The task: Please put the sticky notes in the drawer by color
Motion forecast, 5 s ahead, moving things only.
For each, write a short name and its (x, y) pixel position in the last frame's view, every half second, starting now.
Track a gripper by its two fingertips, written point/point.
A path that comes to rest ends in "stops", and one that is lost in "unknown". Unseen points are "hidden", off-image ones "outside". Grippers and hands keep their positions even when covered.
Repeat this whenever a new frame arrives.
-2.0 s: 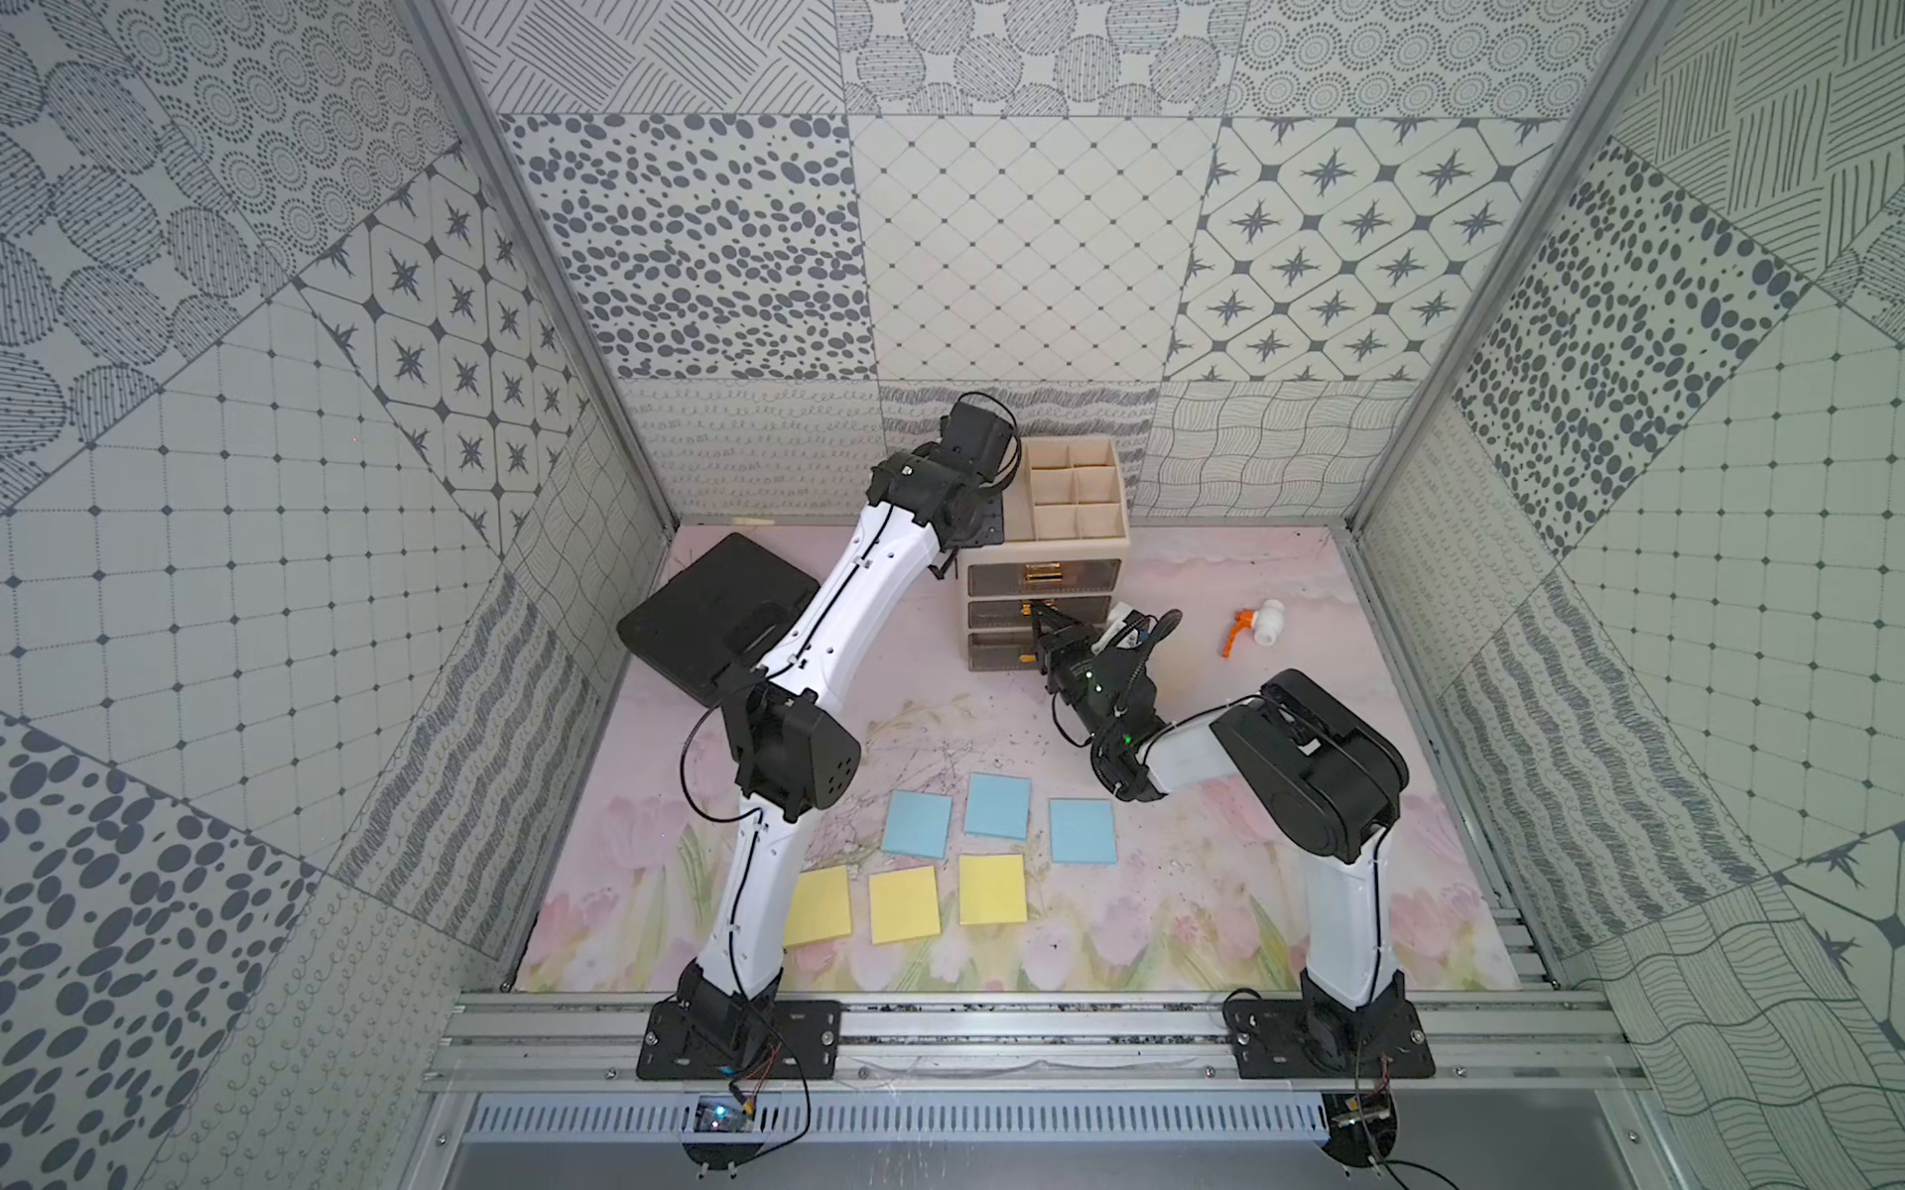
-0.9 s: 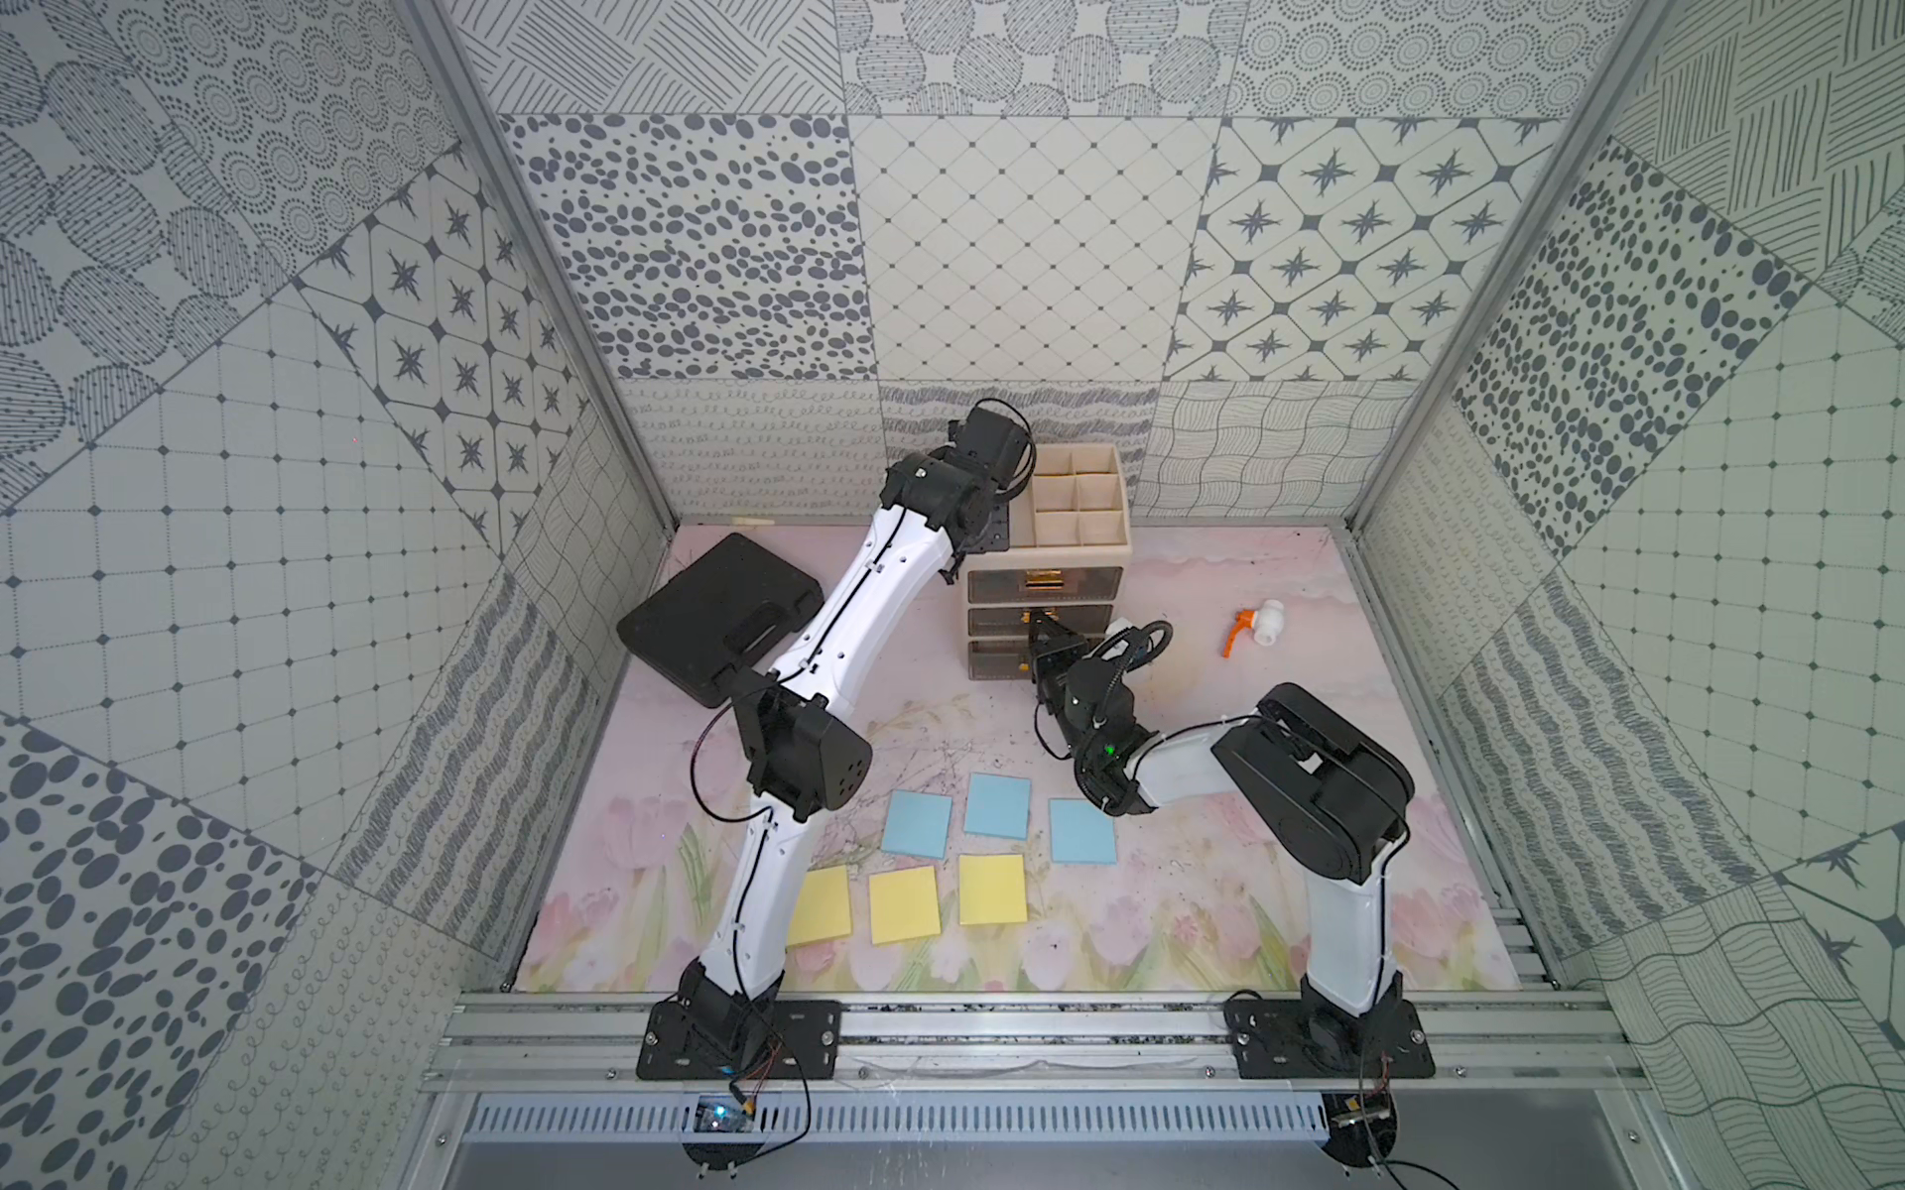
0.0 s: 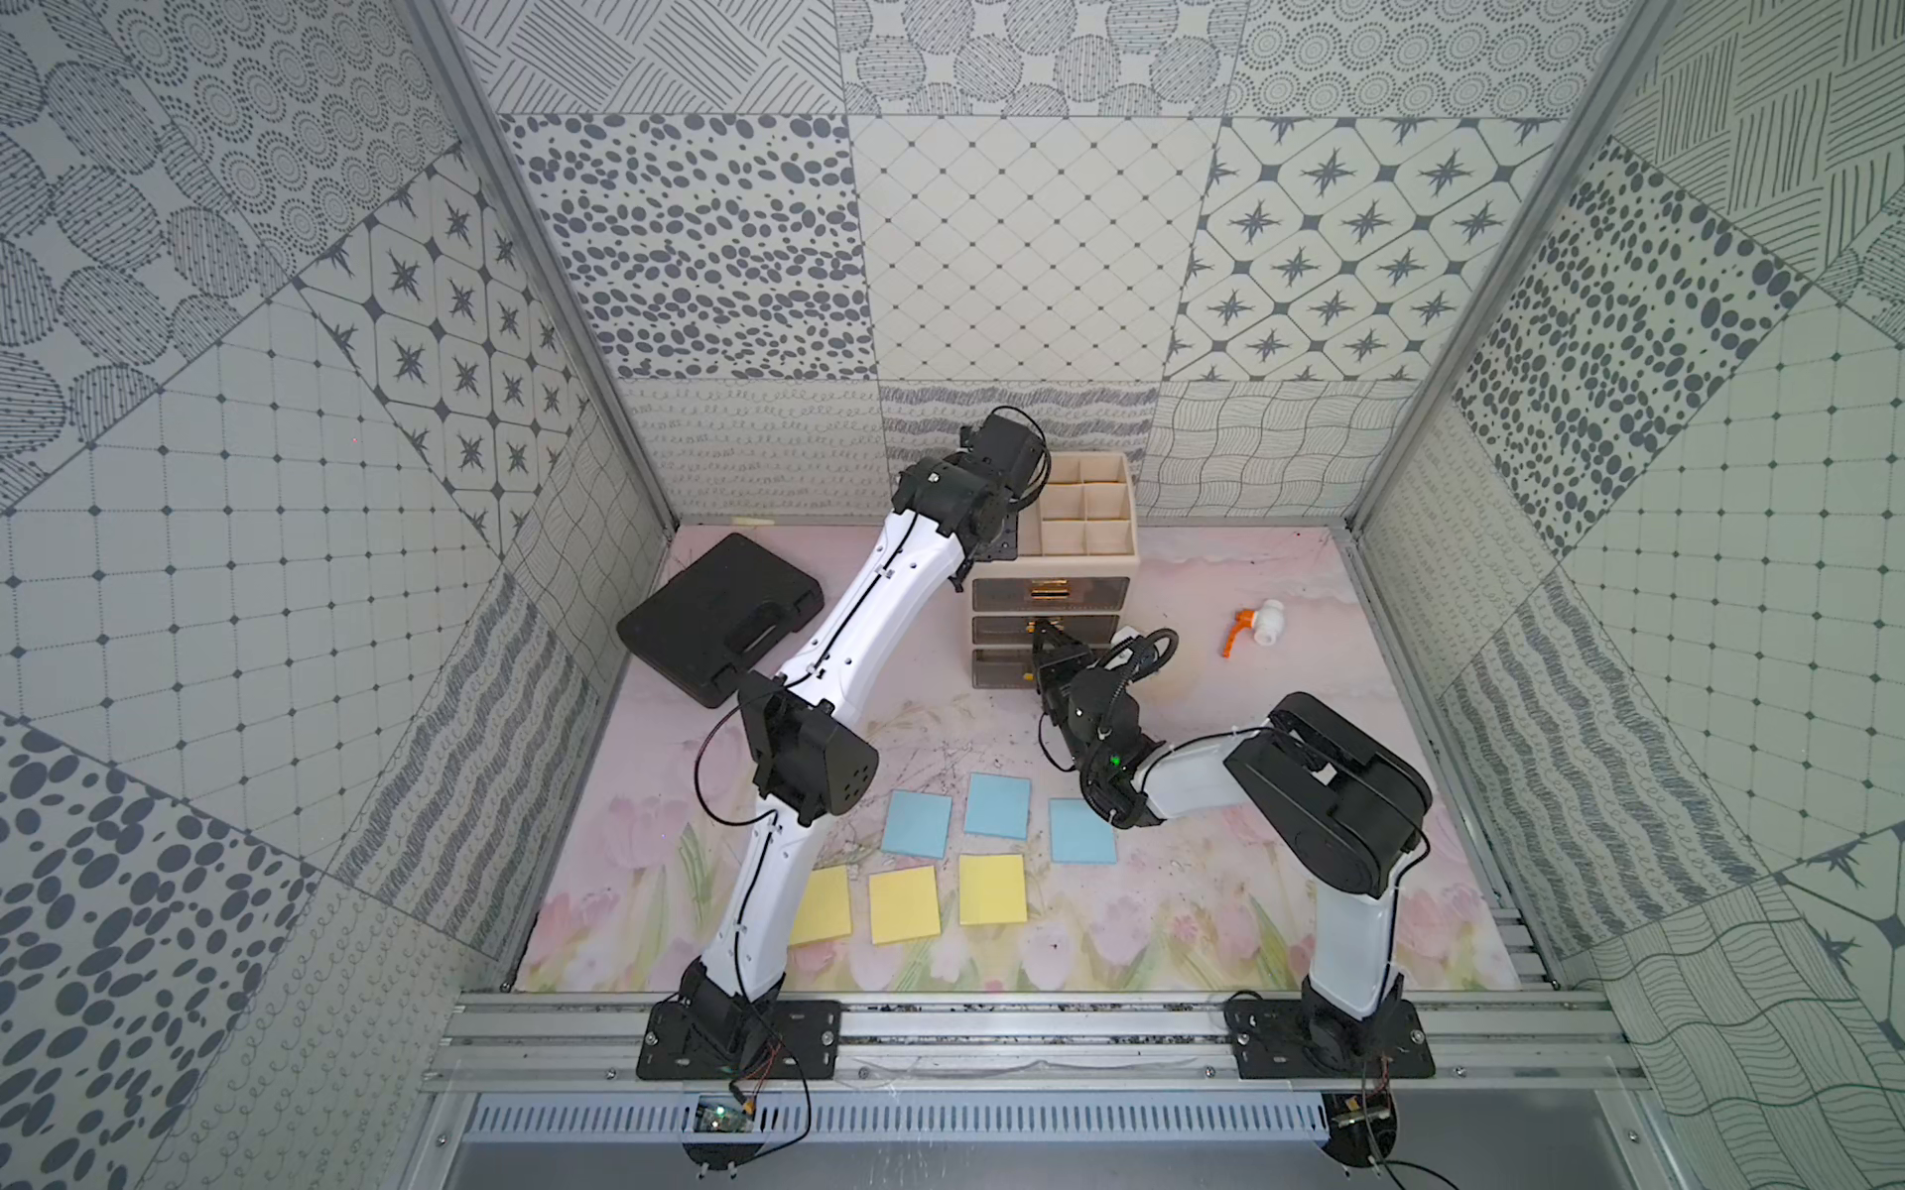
robot's right gripper: (1035, 622)/(1035, 628) (1033, 622)/(1034, 628) (1029, 629)/(1030, 635) (1028, 630)/(1030, 636) (1026, 631)/(1028, 637) (1018, 626)/(1020, 633) (1009, 621)/(1011, 627) (1001, 620)/(1003, 626) (902, 628)/(902, 629) (1084, 643)/(1097, 656) (1168, 617)/(1196, 636)

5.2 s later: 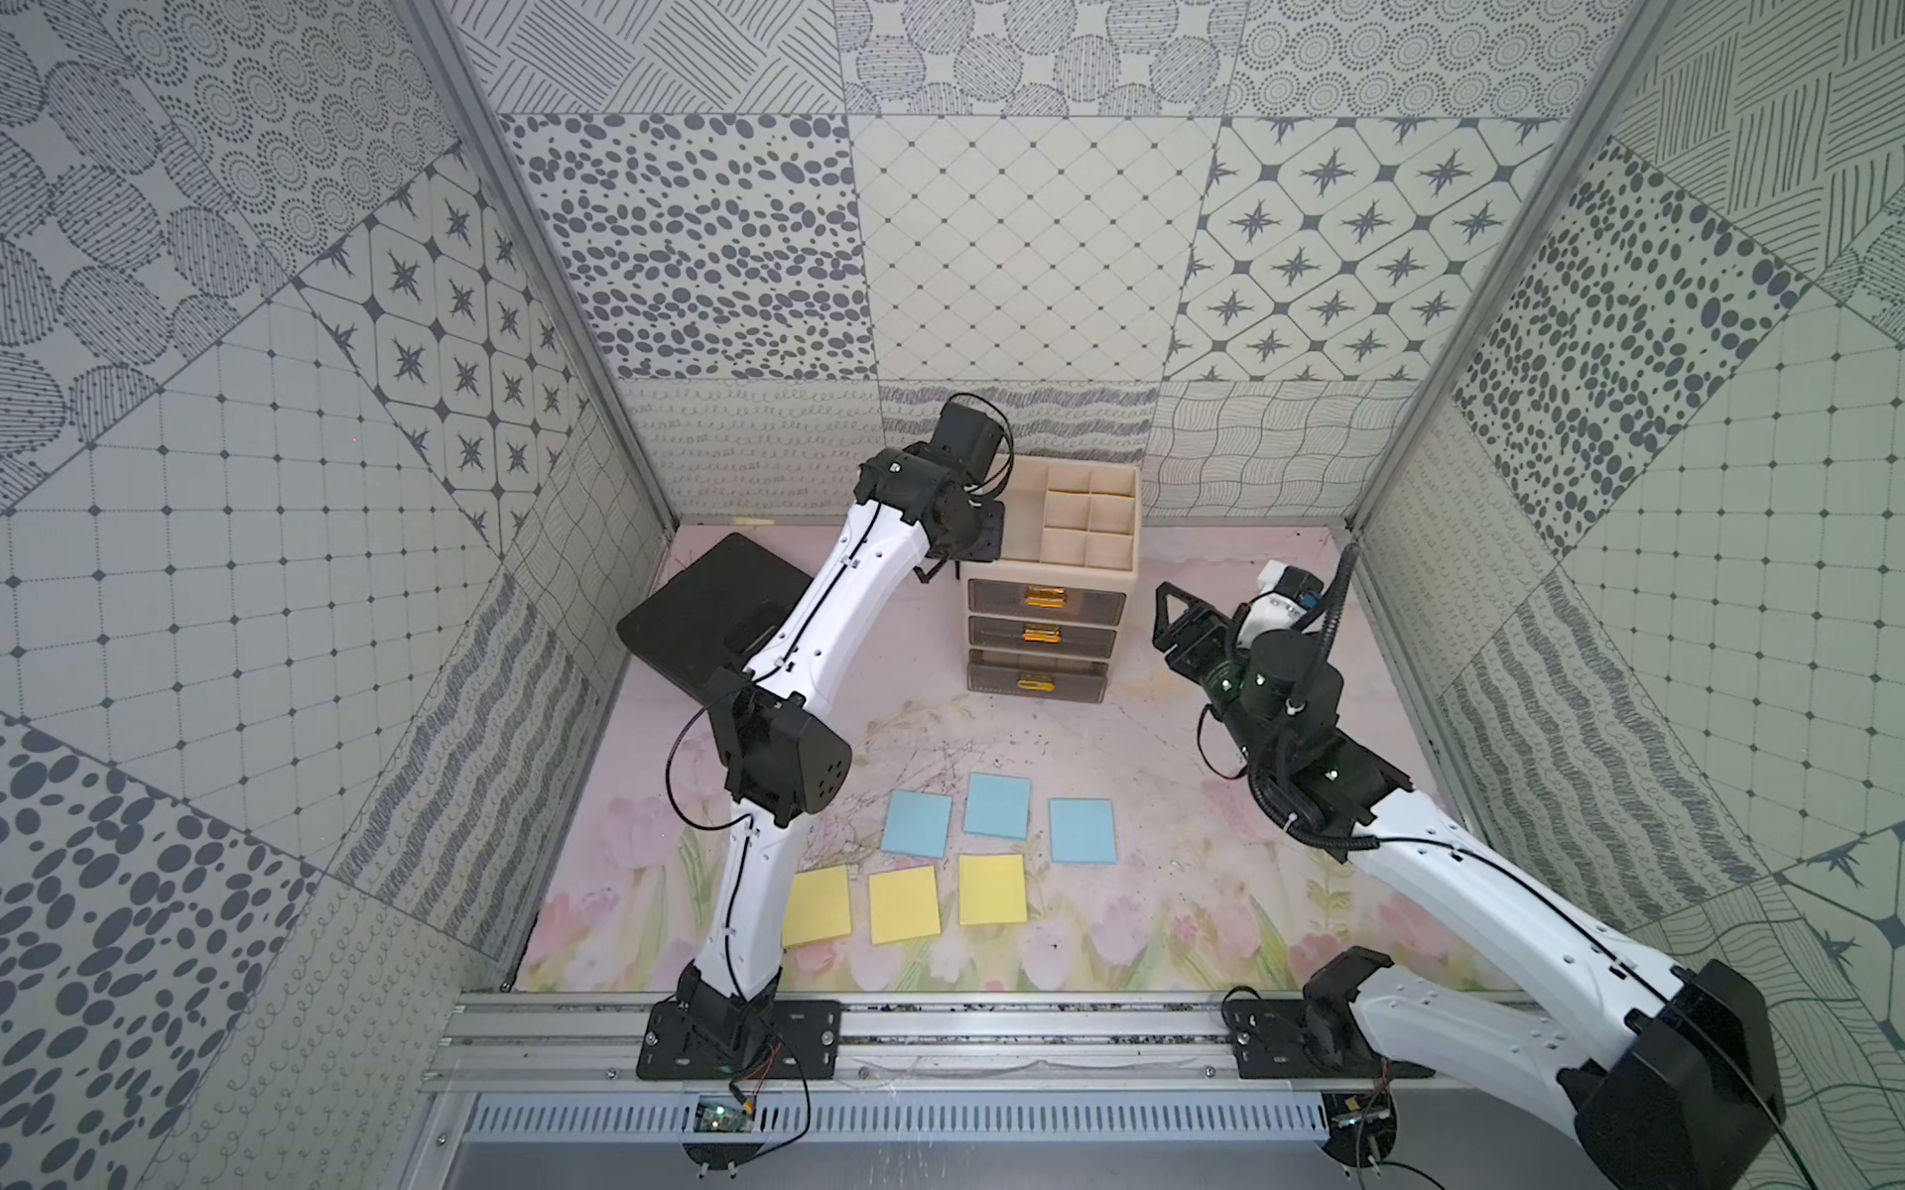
beige drawer organizer: (1051, 577) (1051, 577) (1051, 577) (1047, 577) (1034, 578) (1018, 586) stops
translucent gray drawer with orange handle: (1042, 625) (1045, 625) (1045, 625) (1042, 625) (1031, 627) (1015, 638) stops
robot's left gripper: (962, 543)/(989, 545) (899, 519)/(971, 515) (853, 677)/(903, 655) (925, 751)/(967, 721) (983, 696)/(1007, 672) (995, 667)/(1011, 649) stops
robot's right gripper: (1164, 586)/(1199, 609) (1144, 487)/(1181, 515) (1117, 488)/(1152, 510) (1116, 488)/(1138, 501) (1107, 490)/(1119, 498) (1102, 509)/(1110, 515) stops

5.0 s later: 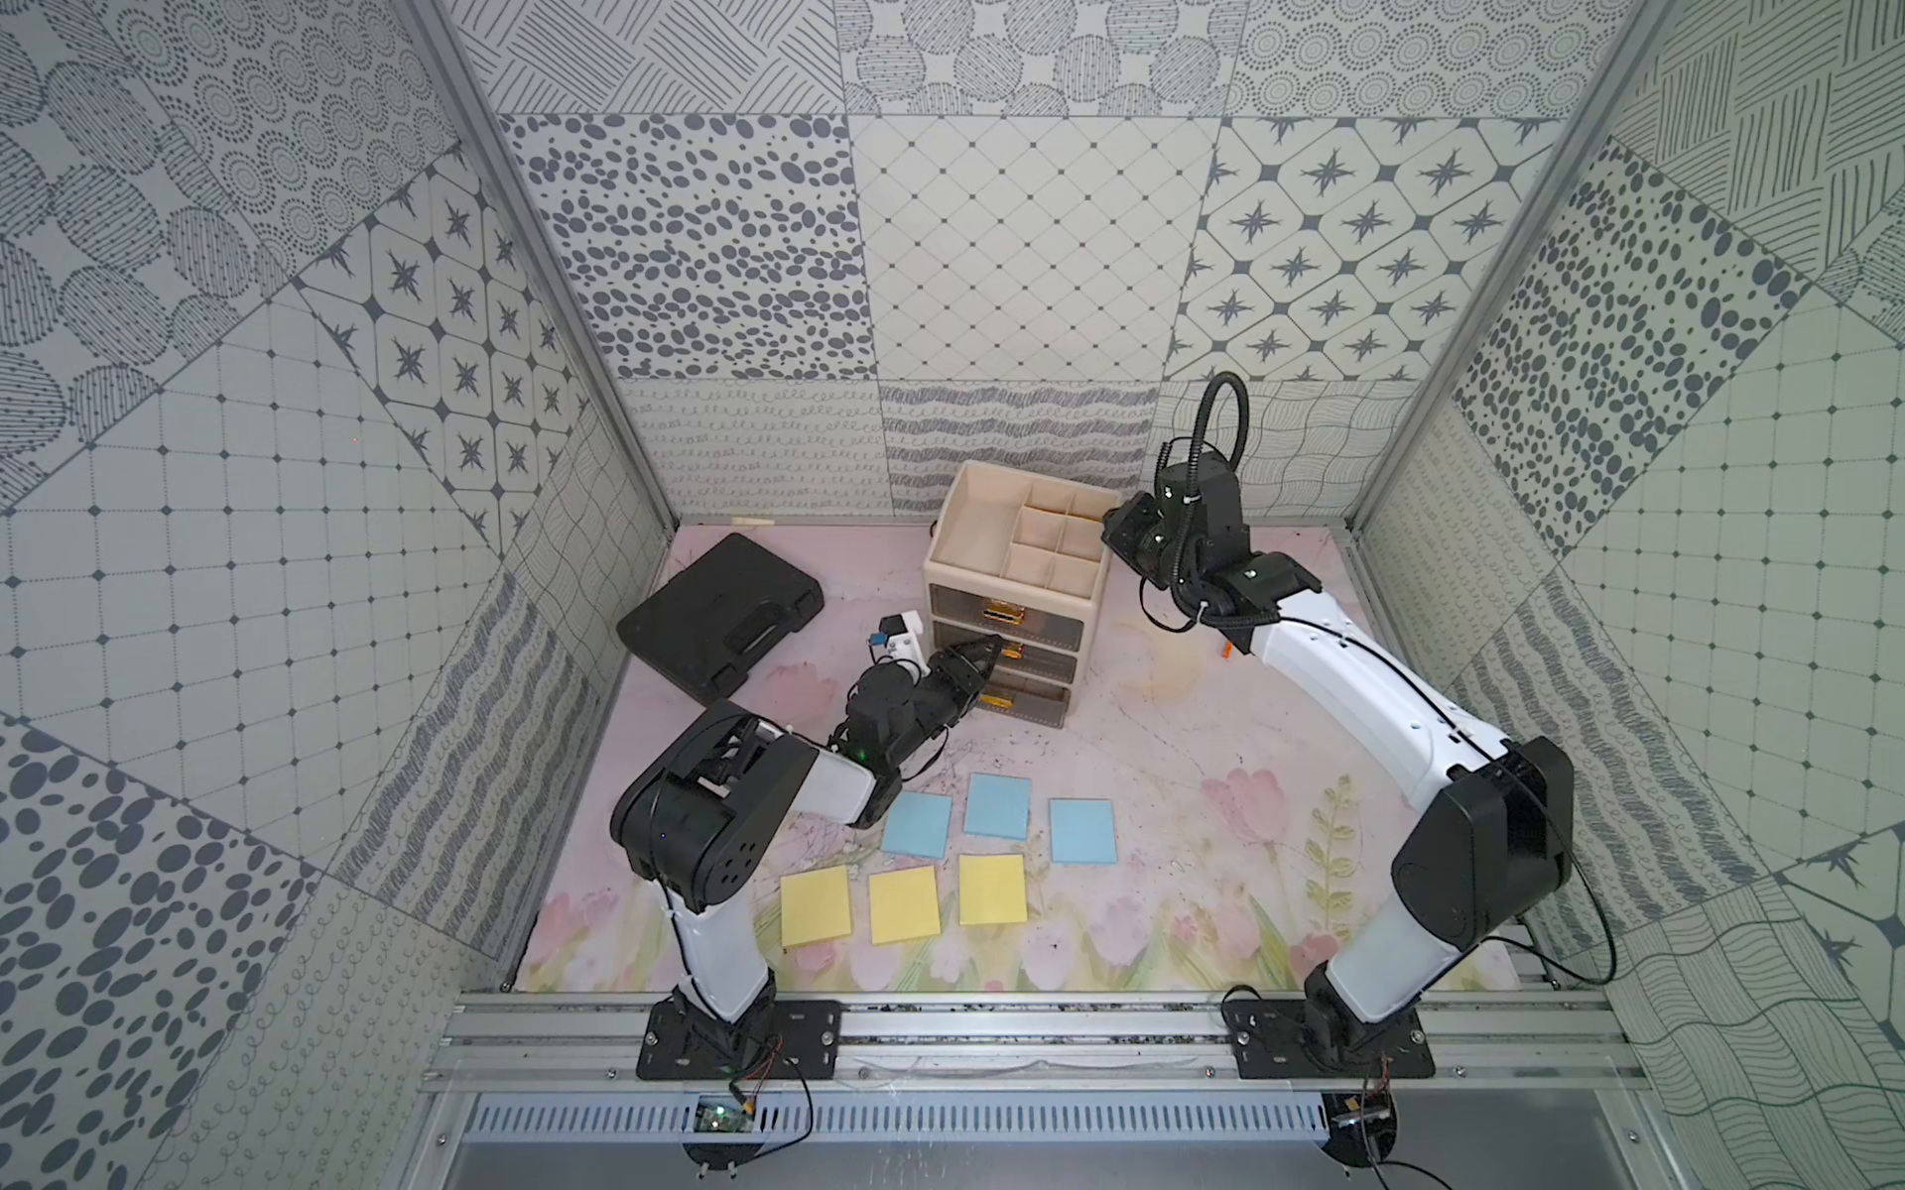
translucent gray drawer with orange handle: (1009, 643) (1006, 646) (1006, 646) (1006, 646) (1002, 647) (995, 650) (990, 654) (988, 661) (988, 674) (985, 688) (978, 696)
robot's left gripper: (995, 653)/(1002, 641) (996, 661)/(1003, 648) (1000, 656)/(1004, 648) (1001, 654)/(1003, 648) (999, 658)/(1001, 652) (995, 662)/(997, 656) (988, 665)/(991, 659) (986, 677)/(988, 671) (988, 702)/(991, 696) (984, 727)/(986, 721) (978, 744)/(981, 738)
robot's right gripper: (1104, 521)/(1111, 528) (1099, 522)/(1106, 529) (1099, 522)/(1105, 529) (1100, 521)/(1107, 528) (1093, 518)/(1100, 525) (1086, 516)/(1093, 522) (1078, 513)/(1085, 520) (1071, 514)/(1078, 521) (1069, 514)/(1077, 521) stops

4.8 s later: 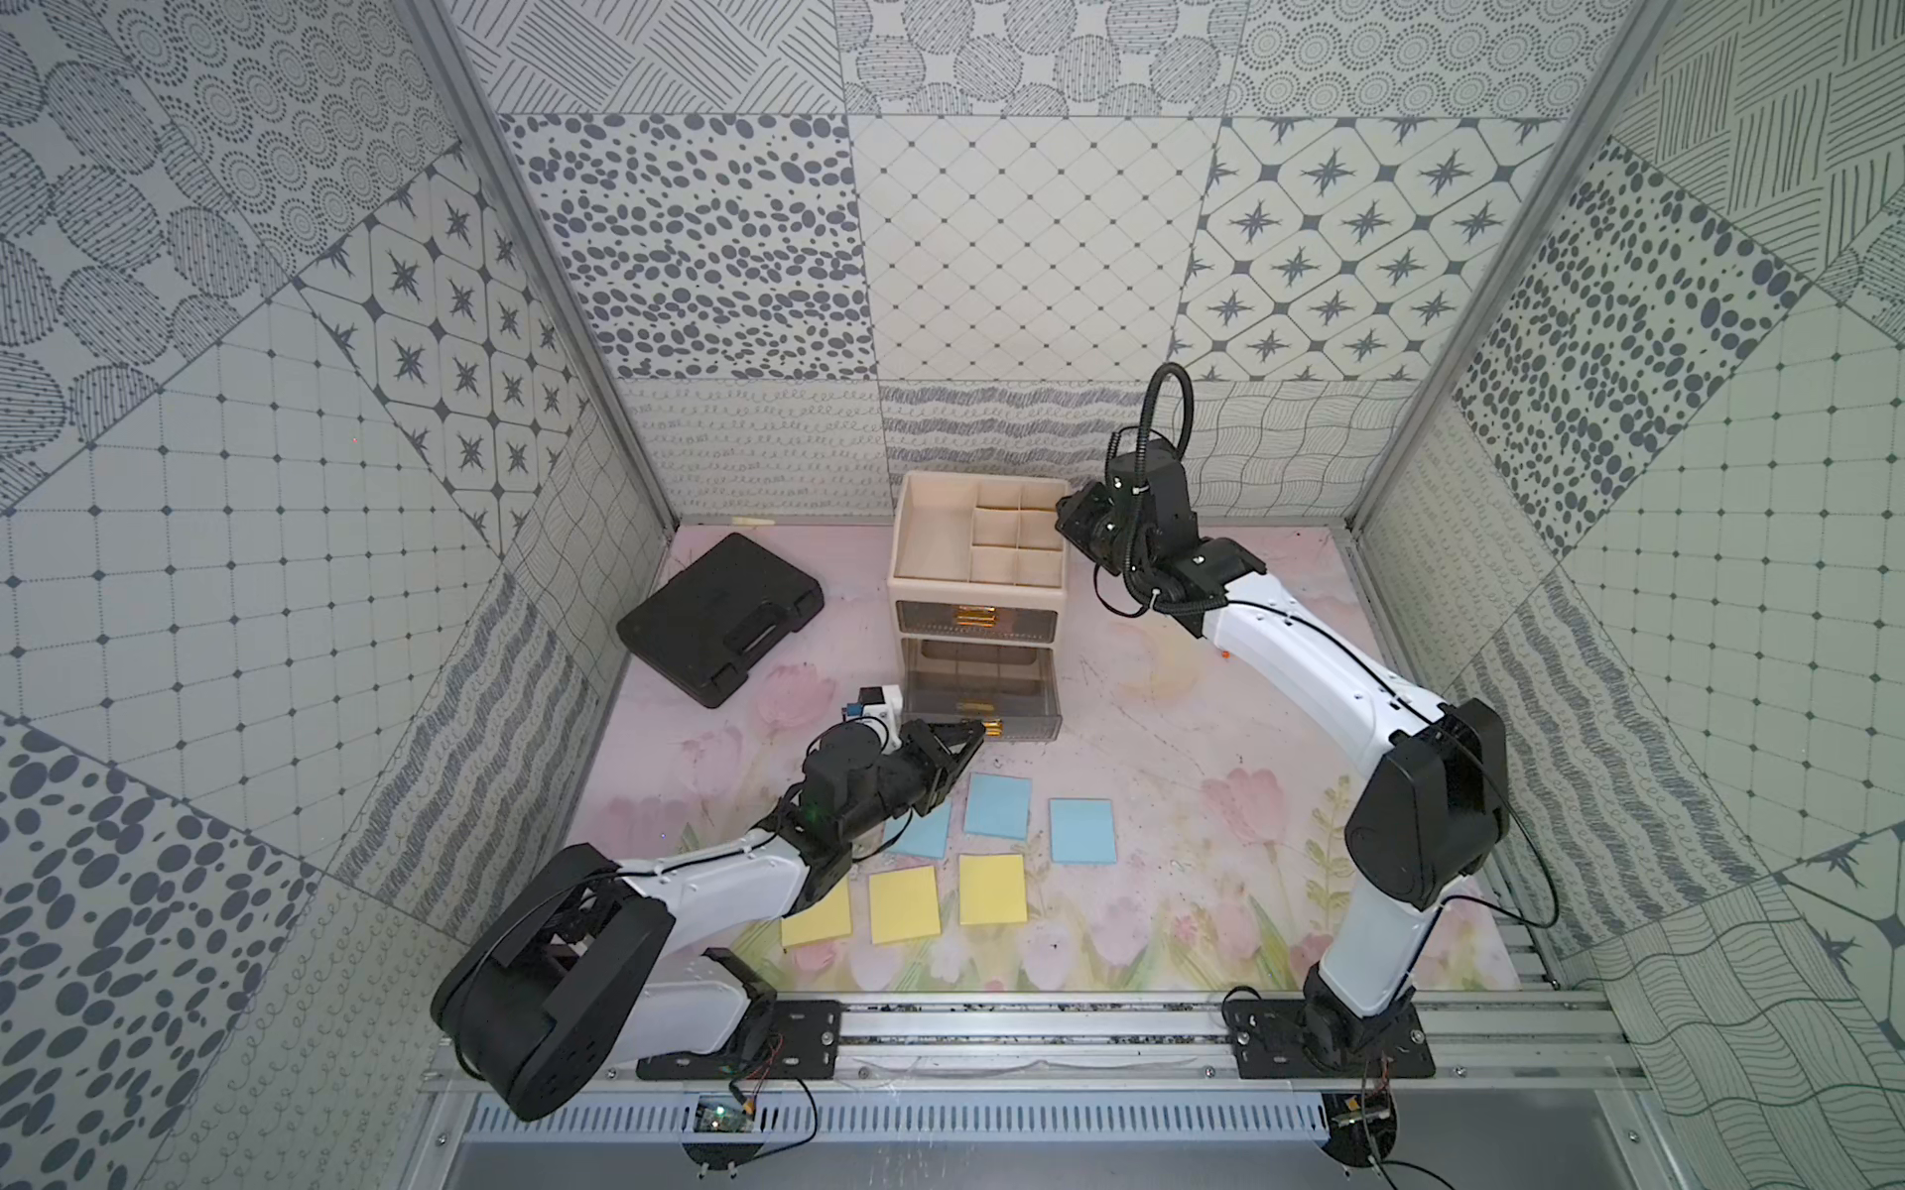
robot's left gripper: (981, 738)/(984, 732) (973, 749)/(976, 742) (971, 752)/(973, 746) (970, 776)/(973, 771) (964, 758)/(988, 727) (923, 776)/(974, 753) (871, 810)/(914, 795) (825, 849)/(887, 834) (780, 945)/(849, 923) (772, 950)/(842, 909) (779, 924)/(850, 885)
robot's right gripper: (1061, 505)/(1068, 512) (1062, 500)/(1069, 507) (1060, 499)/(1067, 505) (1060, 495)/(1067, 502) (1077, 502)/(1112, 524) (1151, 553)/(1217, 577) (1051, 608)/(1063, 611) (1029, 608)/(1043, 613) (1001, 577)/(1022, 582) (992, 584)/(1035, 593) (990, 585)/(1034, 594)

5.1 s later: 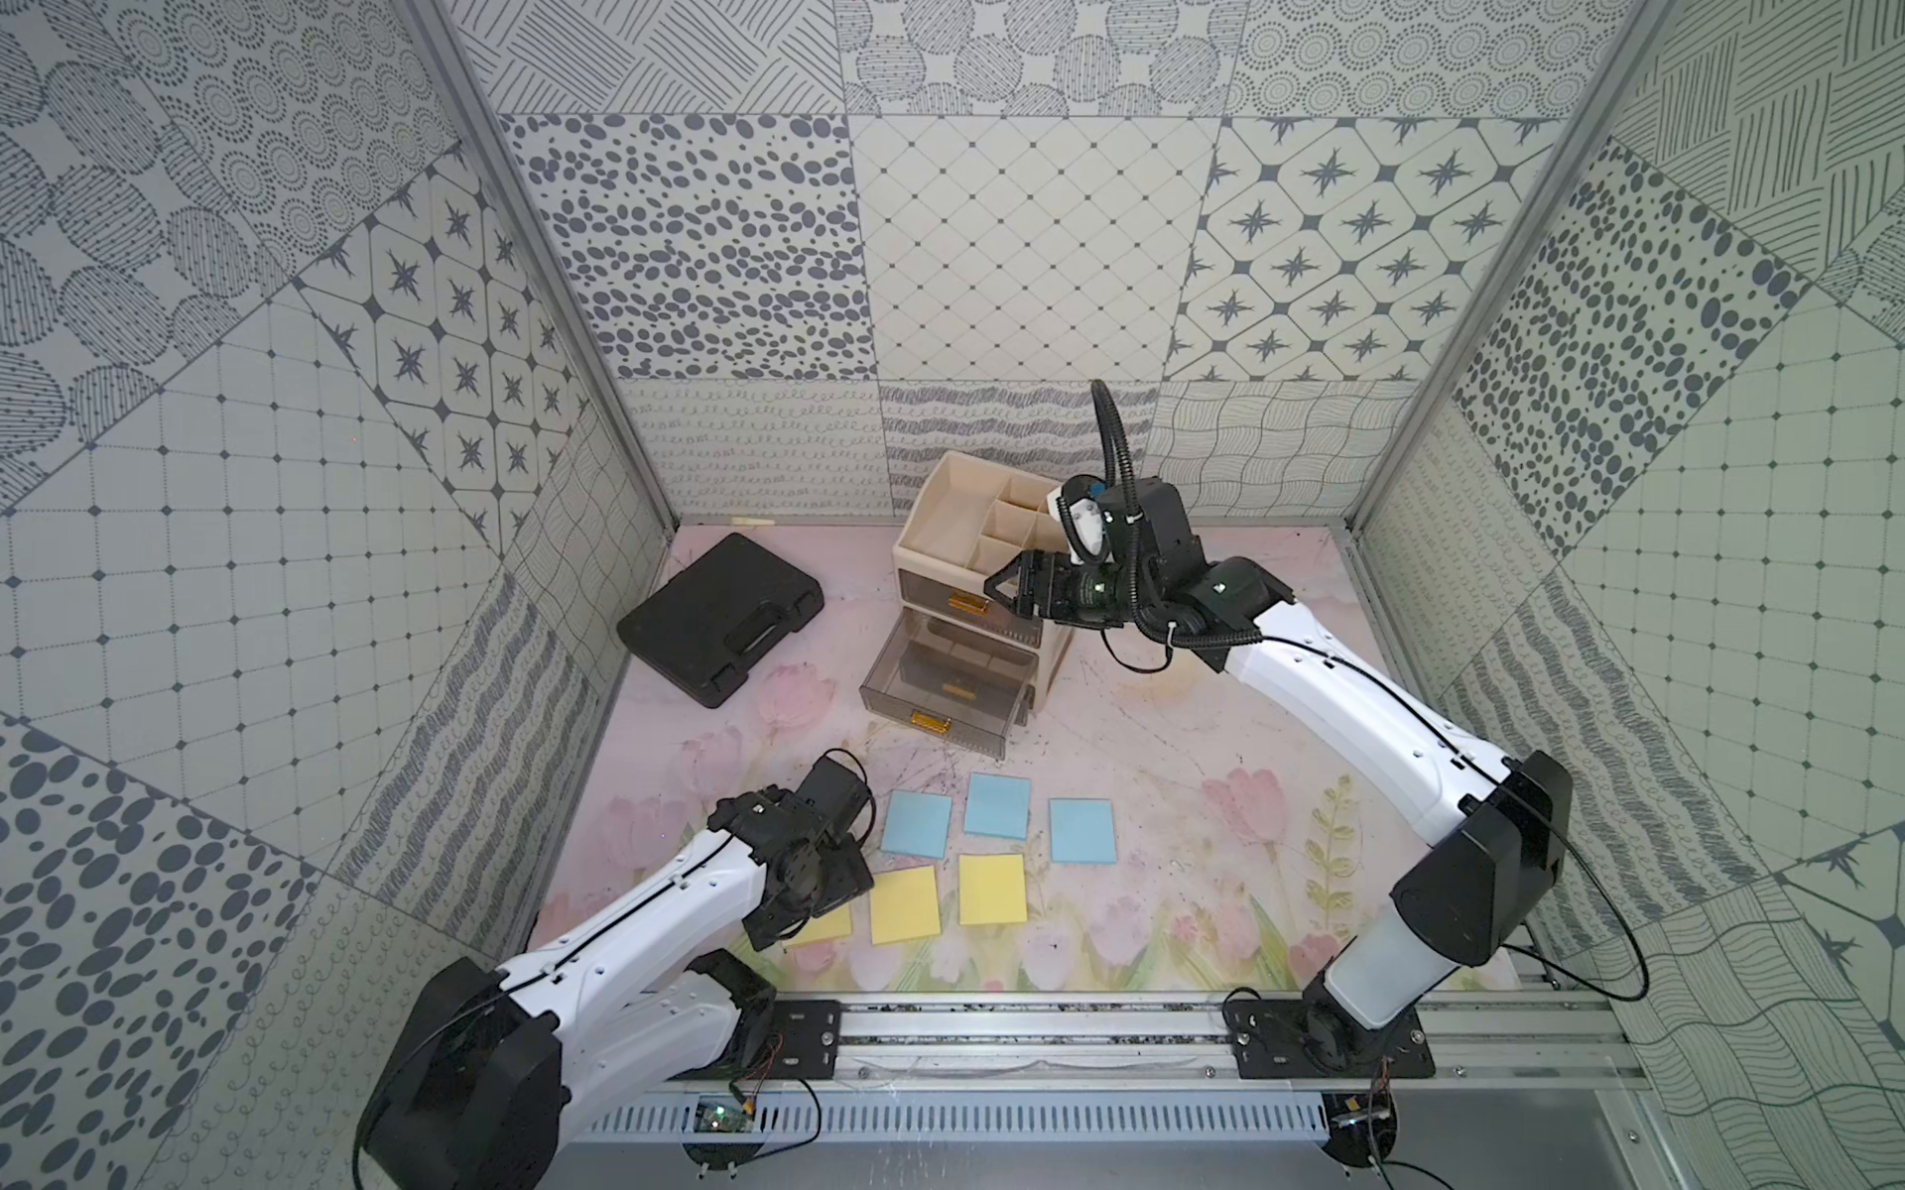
yellow sticky note pad: (816, 904) (816, 904) (820, 902) (824, 888) (830, 860) (870, 759) (932, 669) (940, 661) (949, 652) (964, 651) (980, 663)
robot's left gripper: (778, 923)/(848, 883) (779, 920)/(850, 882) (791, 915)/(852, 883) (795, 909)/(846, 880) (800, 875)/(852, 843) (844, 757)/(896, 725) (905, 671)/(954, 645) (930, 644)/(977, 620) stops
robot's right gripper: (989, 584)/(1035, 594) (992, 583)/(1037, 594) (1001, 600)/(1047, 614) (1006, 601)/(1051, 616) (1015, 594)/(1060, 611) (1038, 573)/(1083, 592) (1075, 562)/(1118, 583) (1103, 575)/(1144, 597) stops

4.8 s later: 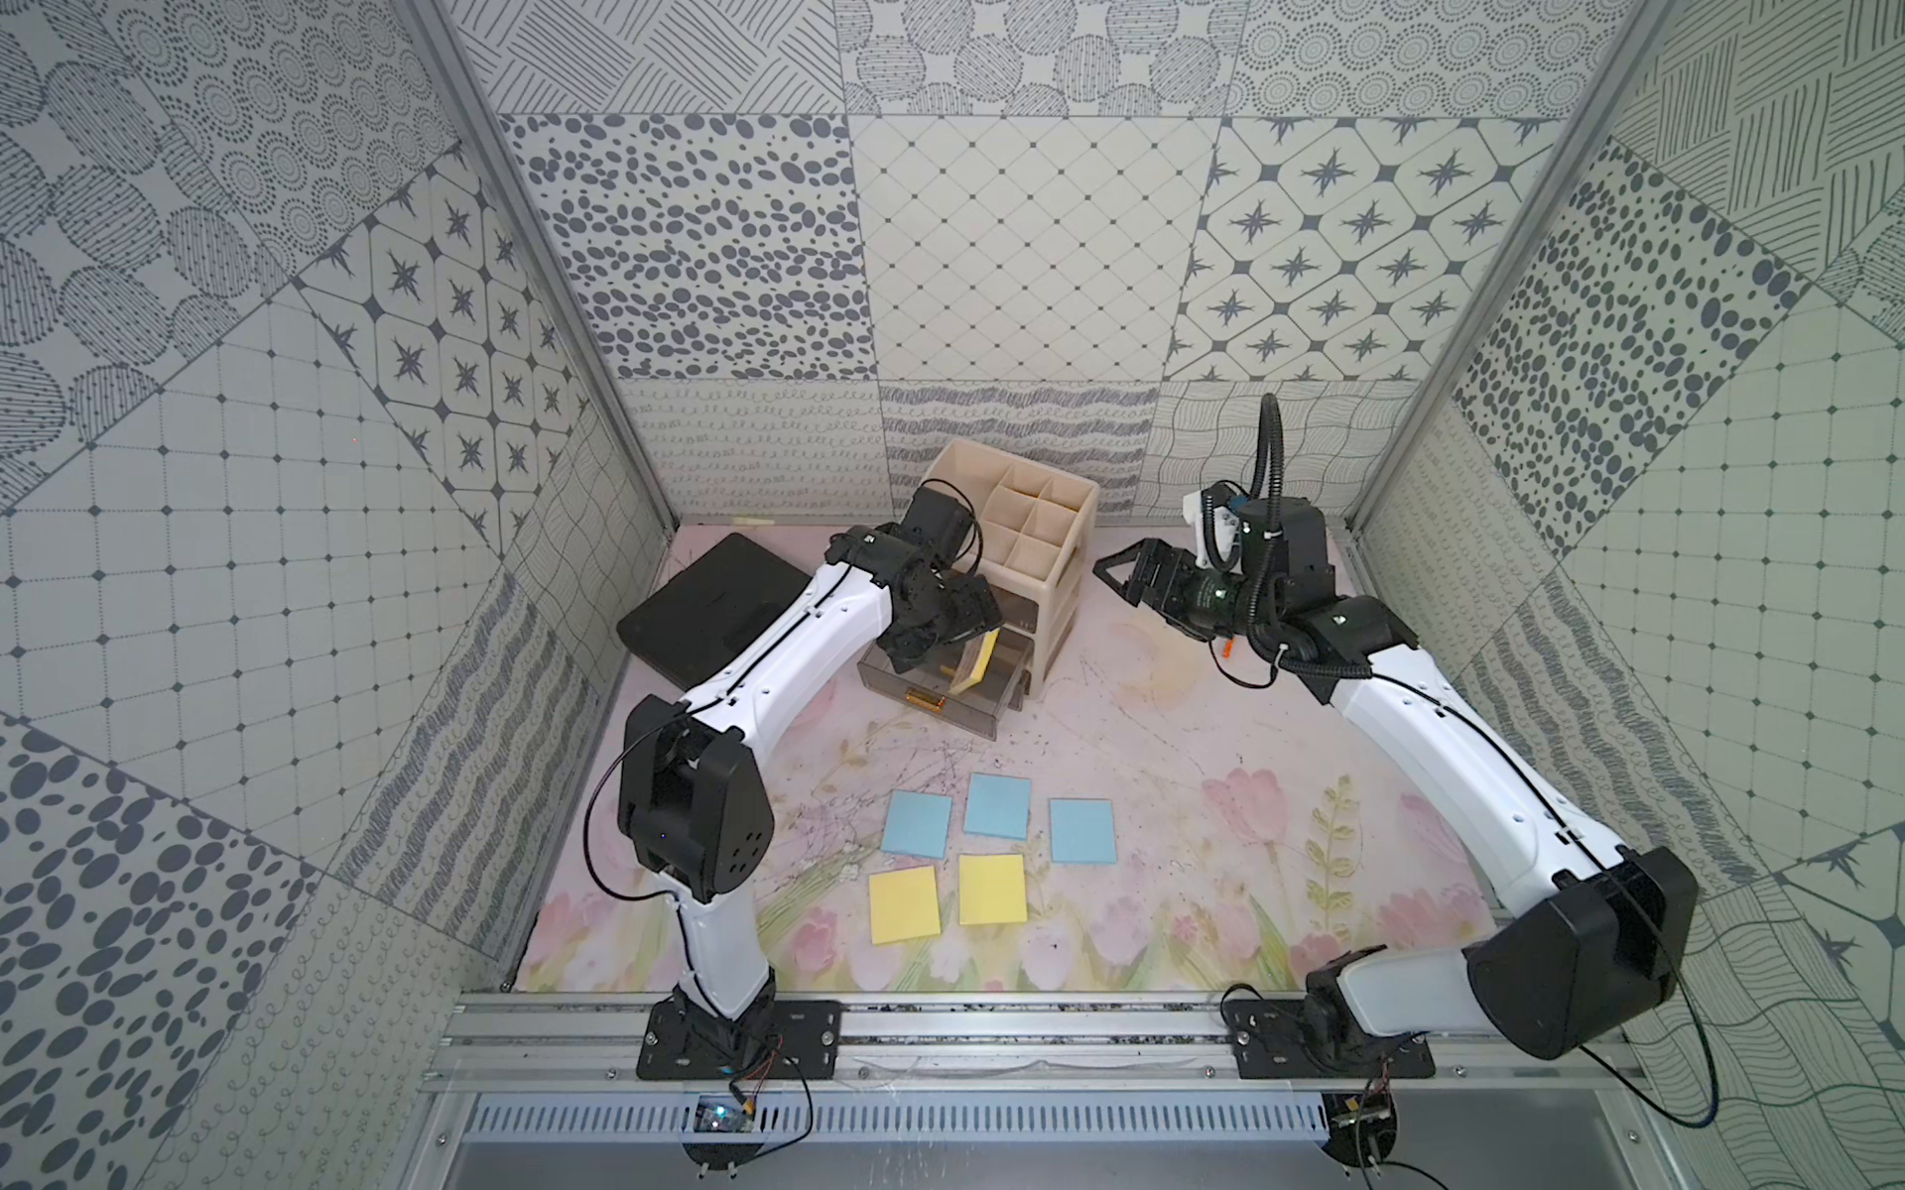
yellow sticky note pad: (905, 904) (905, 904) (905, 904) (905, 904) (905, 904) (905, 904) (905, 904) (901, 902) (913, 857) (935, 732) (944, 631)
robot's left gripper: (927, 656)/(992, 625) (917, 657)/(981, 630) (871, 775)/(952, 758) (859, 914)/(942, 895) (871, 934)/(951, 911) (860, 922)/(939, 898) (861, 921)/(939, 903) (864, 921)/(929, 908) (876, 890)/(940, 874) (911, 739)/(972, 713) (920, 643)/(975, 615)
robot's right gripper: (1097, 566)/(1143, 594) (1097, 566)/(1142, 594) (1092, 569)/(1140, 594) (1084, 584)/(1143, 601) stops

